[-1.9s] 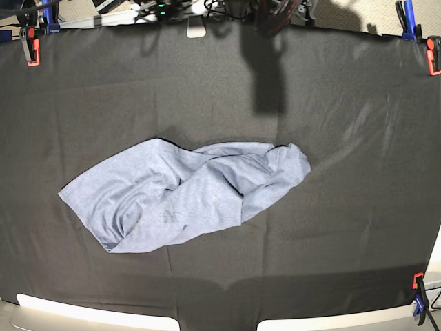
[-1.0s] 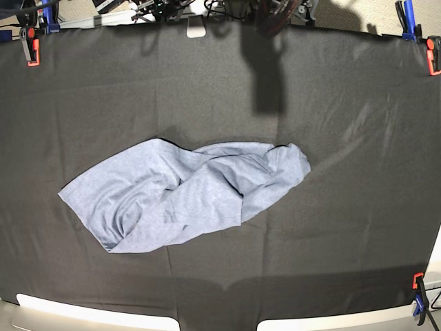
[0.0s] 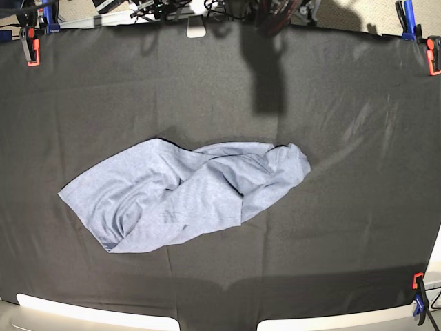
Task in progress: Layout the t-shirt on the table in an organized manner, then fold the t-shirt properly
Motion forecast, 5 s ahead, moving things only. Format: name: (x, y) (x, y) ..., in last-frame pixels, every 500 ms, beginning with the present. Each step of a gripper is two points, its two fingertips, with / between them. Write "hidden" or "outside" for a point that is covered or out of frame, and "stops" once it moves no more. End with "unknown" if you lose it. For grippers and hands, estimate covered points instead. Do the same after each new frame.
blue t-shirt: (181, 192) (181, 192) (181, 192) (181, 192) (181, 192) (181, 192) (181, 192) (181, 192) (185, 203) (191, 216) (241, 228)
robot's left gripper: (288, 9)/(282, 10) outside outside (350, 15)/(343, 12) (358, 107)/(349, 102) (313, 182)/(298, 172) (243, 197)/(231, 186) (243, 207)/(232, 199) (241, 269)/(241, 269) outside (375, 319)/(374, 319)
robot's right gripper: (181, 7)/(181, 7) outside outside (109, 22)/(108, 22) (74, 96)/(74, 96) (91, 105)/(71, 110) (97, 100)/(77, 103) (97, 100)/(77, 104) stops

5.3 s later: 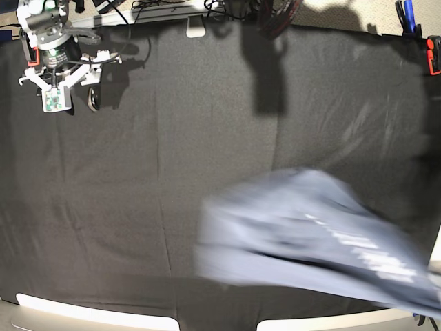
blue t-shirt: (310, 241) (358, 241) (325, 234) (270, 237) (249, 237) (236, 228) (232, 224) (232, 224) (232, 224) (228, 215) (212, 195)
robot's left gripper: outside (402, 327)/(401, 327) (171, 266)/(170, 266) (123, 318)/(123, 318) (108, 314)/(90, 298) (145, 311)/(130, 295) (318, 283)/(302, 278) (410, 222)/(395, 222) (432, 206)/(418, 208) stops
robot's right gripper: (94, 103)/(73, 106) (94, 103)/(73, 107) (94, 103)/(73, 106) (93, 108)/(72, 111) (93, 107)/(73, 110) (115, 107)/(95, 113) (184, 129)/(166, 143) (250, 155)/(240, 172) (258, 168)/(251, 185) (230, 171)/(229, 173) (121, 94)/(120, 96)

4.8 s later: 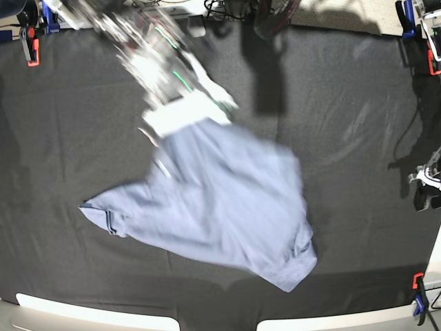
blue t-shirt: (222, 201) (198, 185) (174, 169) (170, 165) (173, 164) (215, 149) (220, 139) (222, 135) (222, 135) (222, 135) (228, 141)
robot's left gripper: (432, 206)/(418, 208) (417, 203)/(404, 204) (324, 158)/(312, 155) (317, 163)/(302, 158) (316, 155)/(315, 155) (409, 113)/(408, 113) (407, 84)/(403, 82) (425, 152)/(410, 147) (372, 231)/(356, 228) (355, 250)/(339, 251) (326, 227)/(321, 227)
robot's right gripper: (175, 109)/(174, 111) (56, 83)/(55, 85) (32, 96)/(30, 98) (32, 96)/(31, 98) (42, 103)/(40, 105) (45, 103)/(43, 104) (51, 92)/(49, 96) (62, 108)/(46, 123) (75, 113)/(56, 122) (89, 107)/(70, 114) (90, 106)/(70, 114)

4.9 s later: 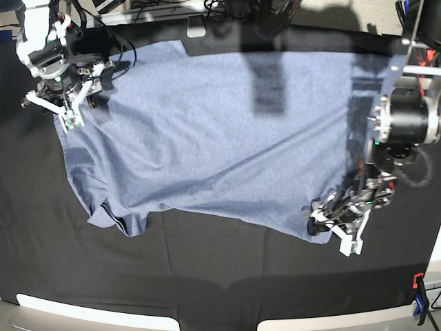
blue t-shirt: (222, 135) (251, 164) (249, 164) (248, 164) (248, 164) (248, 164) (248, 164) (246, 166) (239, 171) (233, 177) (233, 177)
robot's left gripper: (331, 228)/(316, 229) (384, 270)/(383, 270) (383, 256)/(368, 259) (393, 223)/(378, 223) (400, 164)/(386, 163) (380, 150)/(365, 150) stops
robot's right gripper: (90, 106)/(70, 114) (91, 111)/(71, 118) (97, 126)/(77, 133) (117, 132)/(97, 143) (102, 159)/(82, 163) (123, 213)/(105, 215) (136, 226)/(117, 226) (129, 226)/(128, 226) (107, 293)/(106, 293) (116, 288)/(94, 291) (132, 264)/(112, 270)

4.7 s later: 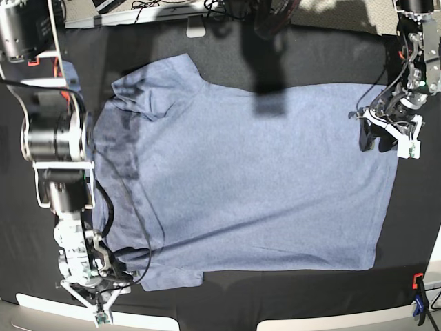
robot's left gripper: (381, 150)/(366, 150) (381, 149)/(366, 148) (381, 149)/(366, 148) (381, 149)/(366, 148) (381, 149)/(366, 148) (381, 149)/(366, 148) (381, 149)/(366, 148) (385, 140)/(370, 139) (421, 110)/(407, 112) (404, 102)/(396, 103) (406, 94)/(406, 94)
robot's right gripper: (113, 286)/(92, 288) (130, 237)/(108, 246) (138, 105)/(120, 123) (111, 70)/(103, 91) (100, 78)/(95, 93) (123, 80)/(119, 95) (133, 84)/(129, 97) (131, 78)/(131, 79) (132, 77)/(132, 77) (132, 77)/(132, 77) (122, 50)/(122, 51)

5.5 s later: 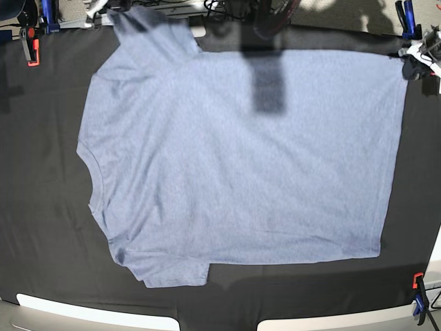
blue t-shirt: (234, 153) (235, 157) (232, 176) (231, 180) (231, 183) (230, 187) stops
robot's left gripper: (409, 77)/(408, 77) (417, 85)/(416, 85) (412, 126)/(412, 126) (407, 144)/(406, 144) (414, 155)/(413, 155) (417, 177)/(417, 177) (422, 174)/(411, 181) (422, 155)/(411, 160) (421, 151)/(410, 156) (422, 153)/(411, 158) (422, 136)/(411, 139)
robot's right gripper: (121, 7)/(121, 8) (98, 74)/(98, 75) (104, 127)/(103, 128) (153, 158)/(152, 159) (161, 179)/(160, 180) (161, 192)/(161, 192) (174, 188)/(163, 201) (161, 187)/(150, 198) (155, 140)/(155, 141) (206, 165)/(205, 166) (205, 168)/(198, 175)

